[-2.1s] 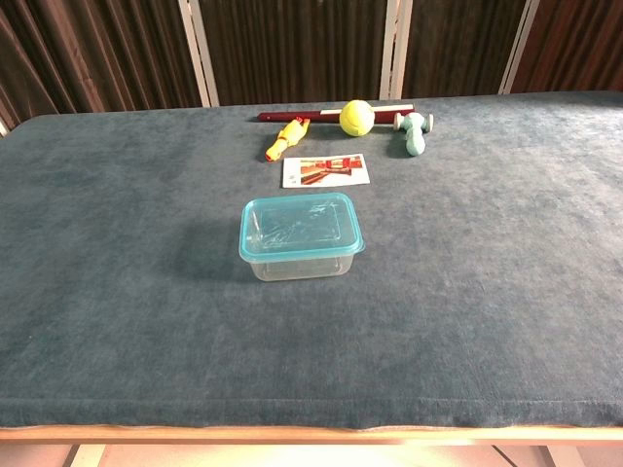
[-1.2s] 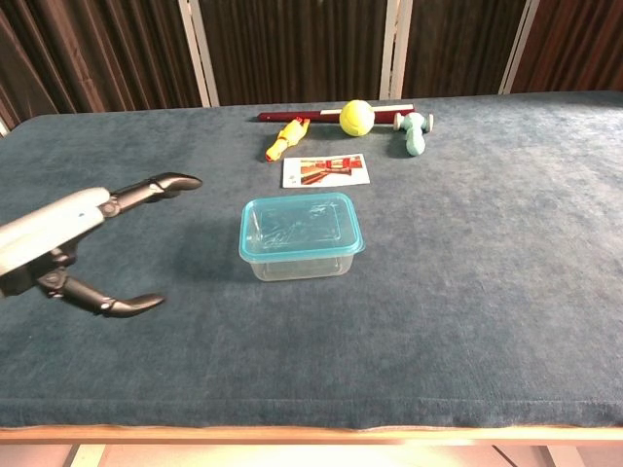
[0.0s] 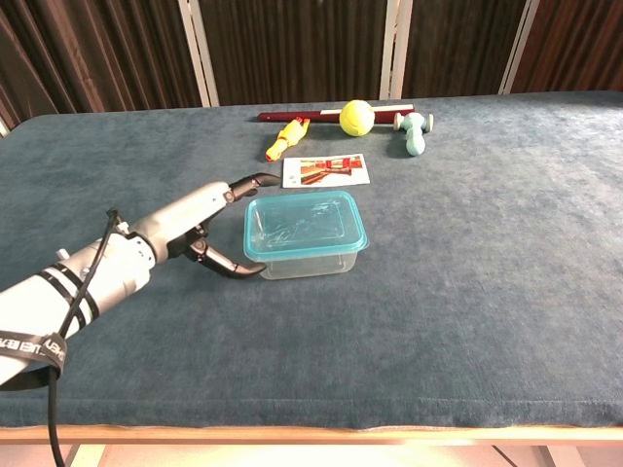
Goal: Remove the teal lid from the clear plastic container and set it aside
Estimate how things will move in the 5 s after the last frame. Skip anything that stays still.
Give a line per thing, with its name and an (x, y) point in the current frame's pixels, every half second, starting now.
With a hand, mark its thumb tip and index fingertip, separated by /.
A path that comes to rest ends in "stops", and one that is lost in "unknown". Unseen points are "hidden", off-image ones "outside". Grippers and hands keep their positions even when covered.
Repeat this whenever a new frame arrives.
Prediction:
teal lid: (305, 224) (307, 222) (315, 224) (325, 250) (332, 286) (337, 288) stops
clear plastic container: (306, 239) (308, 236) (316, 239) (325, 266) (331, 302) (336, 304) stops
left robot hand: (266, 266)/(281, 181) (281, 264)/(294, 180) (292, 264)/(304, 201) (296, 291)/(312, 243) (295, 331)/(319, 276) (301, 333)/(325, 276) (304, 336)/(327, 277) (303, 338)/(326, 278) stops
right robot hand: outside outside outside outside outside (483, 338)/(417, 261) (413, 351)/(381, 310) (394, 341)/(375, 311) (394, 338)/(376, 307) (398, 332)/(377, 299) (398, 318)/(377, 285)

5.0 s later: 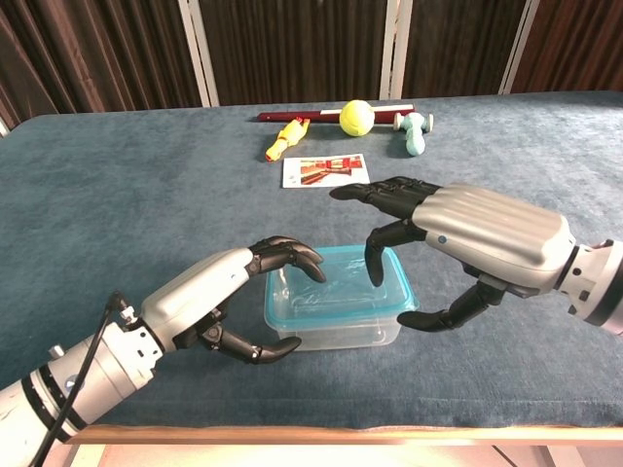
teal lid: (339, 285) (339, 282) (339, 284) (340, 272) (348, 248) (391, 200) (473, 124) (447, 152) (436, 213) (448, 255) (452, 269)
clear plastic container: (339, 302) (341, 303) (341, 308) (340, 308) (343, 311) (357, 329) stops
left robot hand: (301, 340)/(324, 281) (301, 342)/(325, 281) (301, 346)/(327, 283) (296, 341)/(322, 268) (289, 325)/(314, 234) (261, 289)/(284, 177) (177, 260)/(199, 150) (131, 256)/(151, 154) (112, 252)/(128, 157) (53, 249)/(68, 148) outside
right robot hand: (398, 318)/(377, 285) (394, 298)/(373, 264) (383, 294)/(368, 272) (378, 282)/(369, 271) (382, 252)/(377, 243) (415, 188)/(412, 177) (491, 109)/(487, 95) (459, 140)/(450, 128) (457, 212)/(413, 168) (558, 267)/(468, 180) outside

